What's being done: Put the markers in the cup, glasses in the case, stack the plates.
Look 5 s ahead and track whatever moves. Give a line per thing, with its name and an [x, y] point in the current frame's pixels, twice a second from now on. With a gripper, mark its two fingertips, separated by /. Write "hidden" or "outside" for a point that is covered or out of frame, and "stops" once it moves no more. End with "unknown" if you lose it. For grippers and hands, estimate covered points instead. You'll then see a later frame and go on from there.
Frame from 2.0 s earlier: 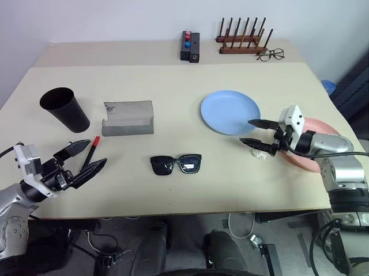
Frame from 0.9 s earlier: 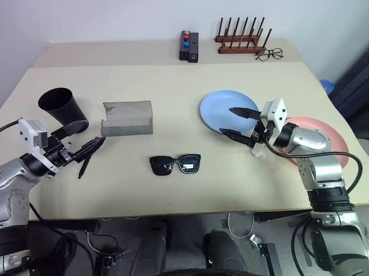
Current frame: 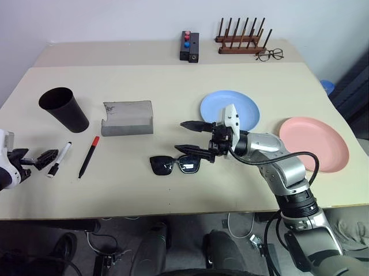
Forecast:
white marker with black cap: [59, 160] [59, 160] [59, 160] [74, 155] [46, 66] [27, 63] [37, 78] [43, 87] hidden hidden hidden
left gripper: [51, 153]/[58, 150] [62, 158]/[69, 156] [61, 156]/[65, 156] [76, 152]/[78, 154] [45, 63]/[50, 65] [26, 61]/[31, 62] [35, 76]/[40, 76] [43, 84]/[50, 84] [52, 79]/[68, 83] [61, 74]/[86, 82] [92, 147]/[104, 143]
right gripper: [180, 124]/[174, 147] [178, 128]/[172, 150] [180, 128]/[174, 150] [182, 128]/[175, 150] [181, 125]/[174, 148] [184, 113]/[175, 136] [183, 109]/[174, 132] [185, 108]/[176, 131] [190, 108]/[182, 131] [195, 109]/[187, 132] [202, 111]/[195, 134]

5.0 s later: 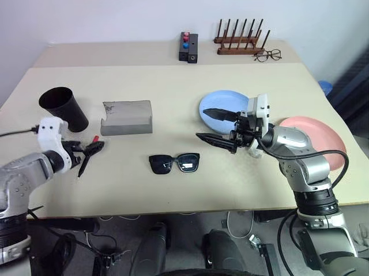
black marker with red cap: [89, 157] [89, 157] [89, 157] [96, 148] [95, 82] [8, 38] [33, 71] [54, 91] hidden [69, 105] [69, 105]
left gripper: [92, 147]/[104, 143] [93, 147]/[110, 146] [94, 149]/[100, 150] [100, 139]/[103, 141] [96, 73]/[100, 76] [5, 24]/[6, 26] [28, 66]/[34, 66] [50, 64]/[69, 71] [96, 75]/[118, 89] [131, 120]/[144, 135] [140, 125]/[144, 128]
right gripper: [202, 111]/[195, 134] [199, 116]/[193, 138] [201, 115]/[194, 137] [202, 116]/[195, 138] [201, 116]/[194, 137] [202, 116]/[194, 137] [199, 116]/[192, 137] [200, 116]/[192, 137] [205, 116]/[198, 137] [210, 114]/[201, 135] [210, 115]/[201, 136]

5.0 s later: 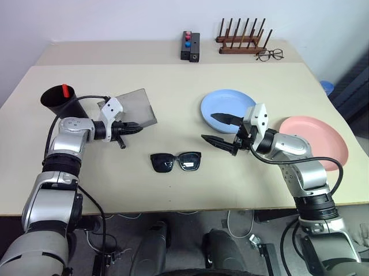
gray glasses case: [128, 113] [123, 132] [114, 170] stops
black sunglasses: [175, 164] [175, 164] [175, 164] [175, 164] [175, 164] [175, 164] [175, 164] [175, 160] [173, 156] [172, 150] [157, 147]
left gripper: [140, 125]/[144, 128] [130, 142]/[134, 147] [119, 184]/[122, 191] [125, 178]/[127, 199] [123, 149]/[127, 169] [163, 144]/[164, 164] [181, 145]/[183, 163] [184, 149]/[185, 158] [181, 146]/[184, 153] [180, 140]/[183, 144] [165, 135]/[168, 140]
right gripper: [210, 115]/[201, 136] [208, 115]/[199, 136] [208, 116]/[199, 136] [208, 116]/[199, 136] [206, 116]/[197, 136] [217, 124]/[210, 146] [228, 127]/[221, 149] [229, 126]/[220, 147] [226, 125]/[218, 146] stops

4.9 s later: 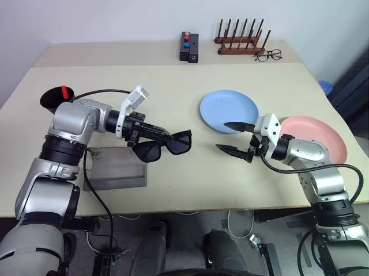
gray glasses case: [116, 168] [116, 168] [116, 168] [116, 168] [116, 172] [117, 171] [117, 170] [116, 170] [116, 174] [116, 180] [116, 180]
black sunglasses: [163, 145] [133, 151] [114, 162] [113, 170] [116, 174] [117, 174] [117, 174] [117, 174] [117, 174] hidden hidden
left gripper: [171, 135]/[174, 139] [141, 139]/[145, 143] [124, 153]/[126, 158] [124, 163]/[125, 167] [127, 167]/[128, 175] [130, 161]/[127, 177] [130, 150]/[128, 166] [128, 143]/[128, 150] [126, 147]/[129, 150] [126, 152]/[128, 157] [140, 107]/[142, 121]
right gripper: [224, 124]/[216, 145] [223, 123]/[215, 144] [222, 125]/[214, 146] [220, 126]/[213, 148] [221, 127]/[213, 148] [221, 128]/[213, 148] [220, 127]/[213, 148] [218, 125]/[211, 147] [217, 125]/[210, 147] [219, 125]/[212, 146] [237, 121]/[229, 141]

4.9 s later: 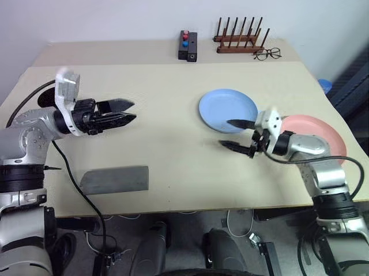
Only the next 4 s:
pink plate: [314, 144] [314, 144] [314, 144] [251, 113] [228, 106] [229, 109] stops
crumpled white paper ball: [258, 153] [258, 153] [258, 153] [258, 153] [258, 153] [258, 153] [247, 137] [232, 113] [230, 103]
left gripper: [135, 103]/[137, 116] [159, 120]/[161, 141] [163, 129]/[165, 154] [150, 117]/[158, 139] [144, 115]/[155, 136] [152, 127]/[159, 150] [155, 127]/[160, 151] [149, 118]/[158, 141] [143, 113]/[155, 135]
right gripper: [227, 121]/[219, 141] [281, 120]/[269, 137] [293, 152]/[287, 160] [242, 124]/[239, 130] [226, 113]/[219, 129] [245, 130]/[235, 150] [246, 131]/[240, 141] [235, 114]/[226, 121] [228, 106]/[218, 124]

